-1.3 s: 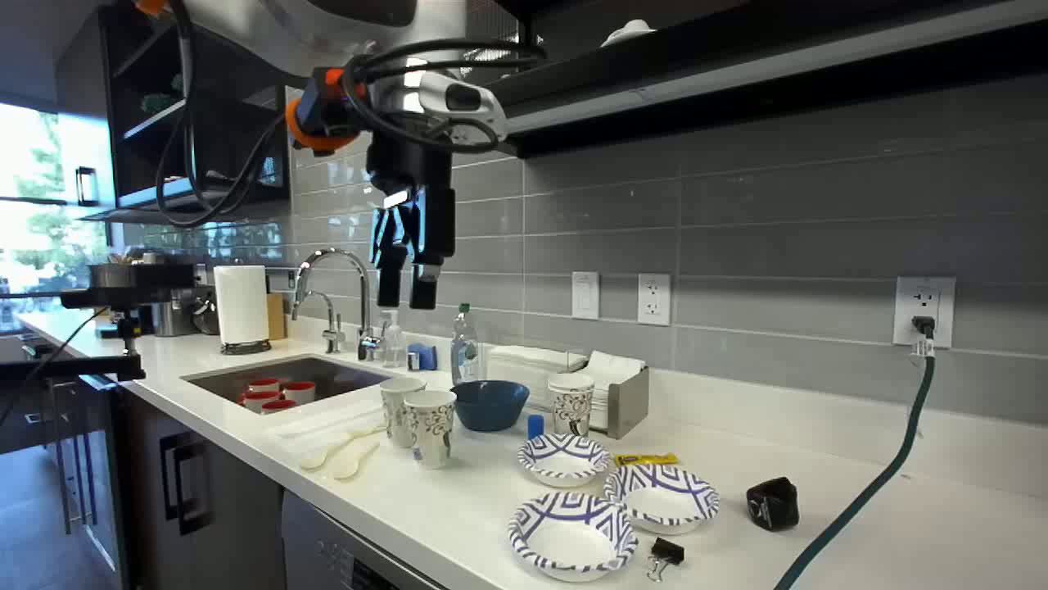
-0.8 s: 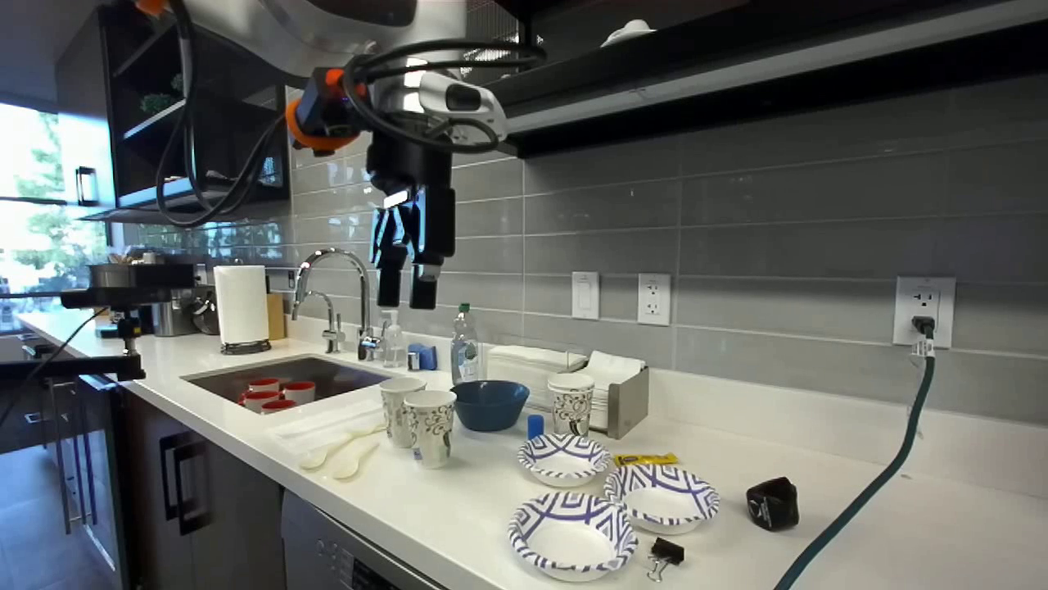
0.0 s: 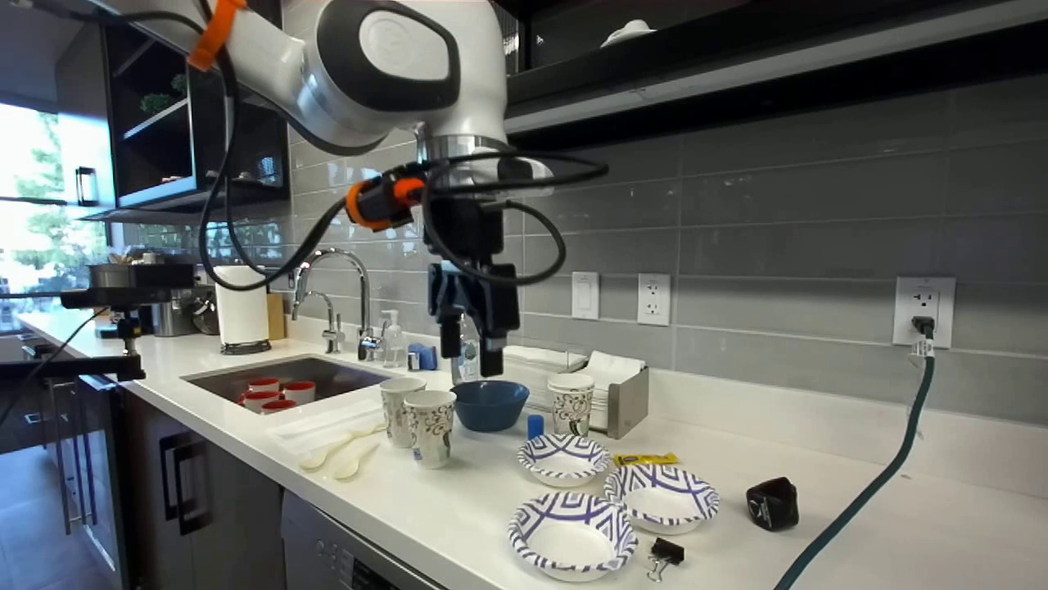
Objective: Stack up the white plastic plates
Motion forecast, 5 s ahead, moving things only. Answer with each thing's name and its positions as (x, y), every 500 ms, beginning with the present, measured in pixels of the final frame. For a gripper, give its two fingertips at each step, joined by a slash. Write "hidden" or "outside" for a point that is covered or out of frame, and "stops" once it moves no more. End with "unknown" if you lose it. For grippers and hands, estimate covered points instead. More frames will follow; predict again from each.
white plate with blue pattern: (571, 536) (571, 536) (571, 536) (571, 536) (571, 536) (571, 536) (571, 534) (570, 530) (569, 526) (562, 487) (576, 431)
gripper: (494, 375)/(457, 359) (537, 458)/(496, 428) (540, 464)/(499, 432) (554, 508)/(515, 461) (581, 551)/(546, 494) (600, 582)/(570, 524) (602, 583)/(589, 557) (602, 569)/(601, 566) (600, 549)/(599, 547) (586, 497)/(585, 495) (597, 434)/(596, 433)

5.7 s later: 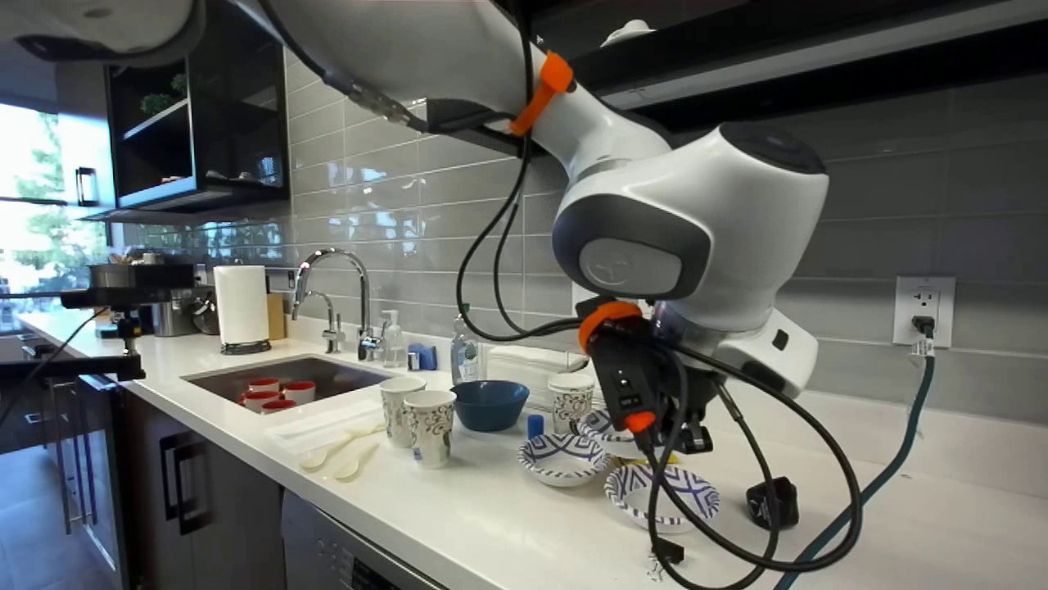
white plate with blue pattern: (635, 433) (648, 454) (661, 475) (668, 487) (668, 488) (669, 488) (670, 488) (671, 490) (666, 476) (634, 443) (583, 428)
white plate with blue pattern: (661, 497) (664, 496) (667, 495) (668, 495) (668, 495) (669, 494) (670, 493) (671, 495) (666, 481) (634, 448) (583, 433)
gripper: (655, 446)/(655, 445) (681, 485)/(680, 483) (688, 504)/(687, 500) (705, 530)/(691, 490) (714, 543)/(689, 473) (704, 542)/(685, 489) (695, 532)/(689, 516) (692, 523)/(691, 520) (688, 503)/(687, 501) (656, 467)/(655, 465) (600, 448)/(599, 446)

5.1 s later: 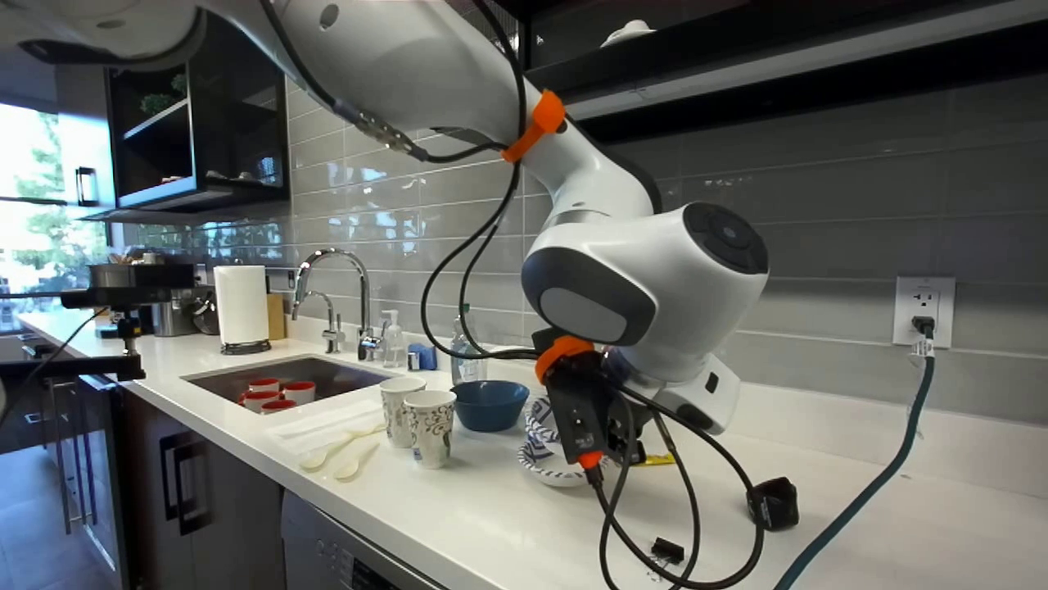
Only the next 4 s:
white plate with blue pattern: (576, 426) (550, 426) (551, 432) (560, 439) (564, 446) (571, 457) (581, 469) stops
white plate with blue pattern: (576, 431) (550, 431) (551, 437) (560, 444) (564, 450) (571, 461) (581, 472) stops
white plate with blue pattern: (563, 459) (563, 459) (563, 459) (563, 459) (564, 460) (571, 466) (581, 477) stops
gripper: (593, 447)/(593, 445) (562, 446)/(561, 444) (568, 453)/(567, 451) (579, 460)/(578, 458) (580, 468)/(579, 466) (588, 481)/(588, 479) (603, 495)/(598, 484) (605, 478)/(582, 440) (585, 442)/(542, 405)

